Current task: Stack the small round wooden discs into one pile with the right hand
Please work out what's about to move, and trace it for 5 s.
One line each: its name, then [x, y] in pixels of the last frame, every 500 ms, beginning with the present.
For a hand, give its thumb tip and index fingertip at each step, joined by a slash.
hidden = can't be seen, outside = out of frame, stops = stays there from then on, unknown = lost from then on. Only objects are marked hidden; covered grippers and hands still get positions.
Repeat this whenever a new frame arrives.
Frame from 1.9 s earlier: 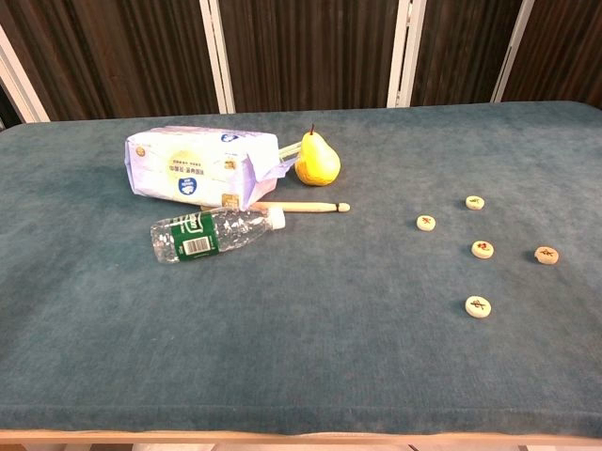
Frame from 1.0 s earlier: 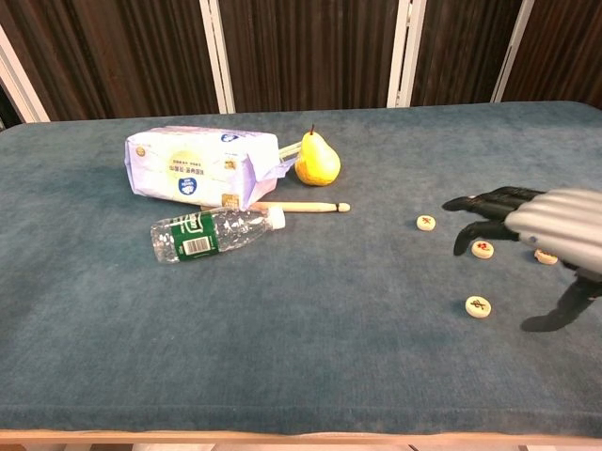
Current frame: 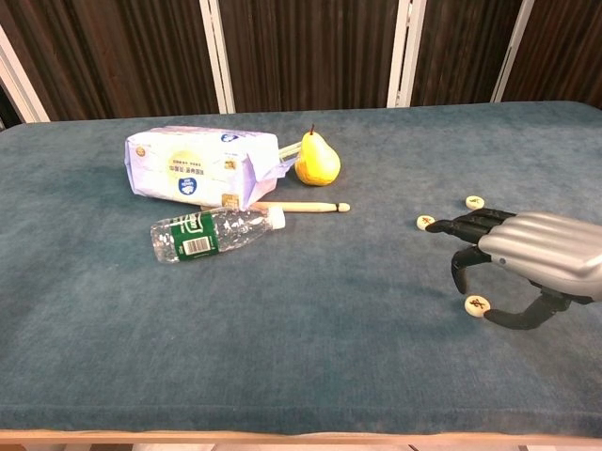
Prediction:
round wooden disc with black character: [477, 306] [480, 307] [482, 256] [489, 239] [484, 242] stops
darker round wooden disc: hidden hidden [546, 255] [546, 255] [546, 255] [546, 255] [546, 255] [546, 255] [546, 255] [546, 253] [536, 245]
right robot hand: [486, 315]/[464, 291] [488, 319]/[469, 297] [489, 267]/[473, 245] [495, 249]/[483, 230] [489, 251]/[477, 234] [499, 253]/[484, 233] [536, 248]/[512, 221] [561, 255]/[534, 227] [561, 264]/[538, 241] [554, 265]/[535, 246] [542, 253]/[525, 238]

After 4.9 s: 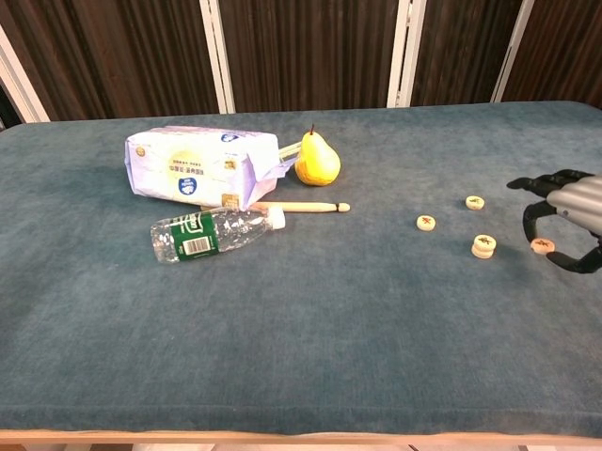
darker round wooden disc: [543, 246] [507, 239] [487, 235] stops
round wooden disc with red character: [426, 223] [426, 223] [426, 223] [426, 223] [426, 223] [426, 223] [426, 223] [425, 223] [424, 220] [436, 219] [488, 223]
right robot hand: [549, 255]/[532, 240] [513, 248]/[498, 233] [493, 244]/[478, 229] [496, 243]/[475, 223] [479, 226]/[453, 199] [445, 214]/[426, 191] [434, 228]/[421, 211] [431, 230]/[421, 215] [430, 228]/[420, 212] [442, 228]/[431, 210] [496, 233]/[482, 214]

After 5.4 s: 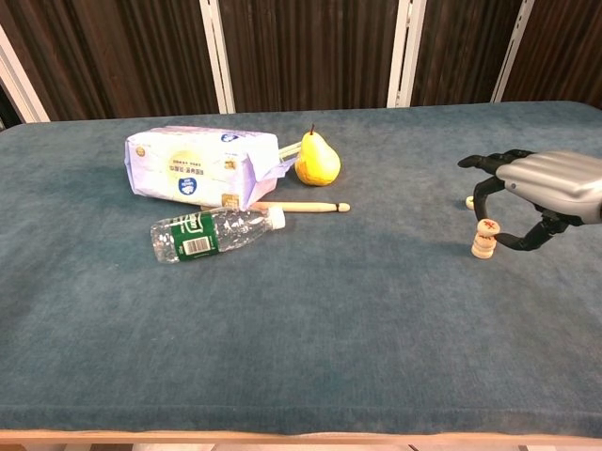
round wooden disc with black character: [475, 203] [475, 203] [475, 203] [475, 203] [475, 203] [475, 203] [474, 203] [467, 194] [460, 191] [476, 203] [489, 214]
right robot hand: [497, 237]/[483, 219] [498, 239]/[483, 222] [500, 240]/[483, 223] [510, 225]/[490, 204] [510, 199]/[494, 175] [479, 207]/[468, 187] [478, 211]/[470, 195] [469, 202]/[462, 186] [463, 201]/[453, 183] [482, 213]/[468, 195] [496, 224]/[481, 206]

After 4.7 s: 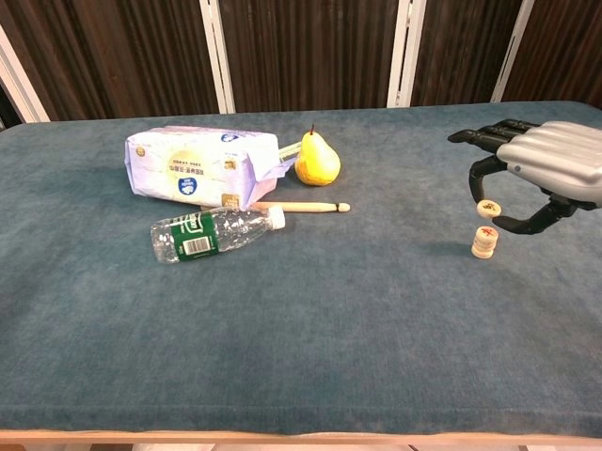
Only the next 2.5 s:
round wooden disc with black character: [488, 209] [490, 217] [492, 225] stops
right robot hand: [495, 220]/[480, 201] [497, 227]/[482, 210] [499, 235]/[484, 218] [507, 227]/[493, 210] [543, 176]/[545, 159] [565, 145]/[577, 128]

